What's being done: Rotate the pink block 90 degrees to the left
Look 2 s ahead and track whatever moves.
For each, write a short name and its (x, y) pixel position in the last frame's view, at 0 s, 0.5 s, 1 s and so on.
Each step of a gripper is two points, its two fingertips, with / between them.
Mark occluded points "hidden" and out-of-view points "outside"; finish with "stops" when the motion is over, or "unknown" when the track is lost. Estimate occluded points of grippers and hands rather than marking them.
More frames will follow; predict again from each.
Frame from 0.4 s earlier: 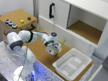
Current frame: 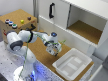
gripper: (57, 51)/(52, 48) (56, 49)/(52, 46) (52, 47)/(48, 43) (51, 46)/(47, 43) (51, 47)/(48, 44)

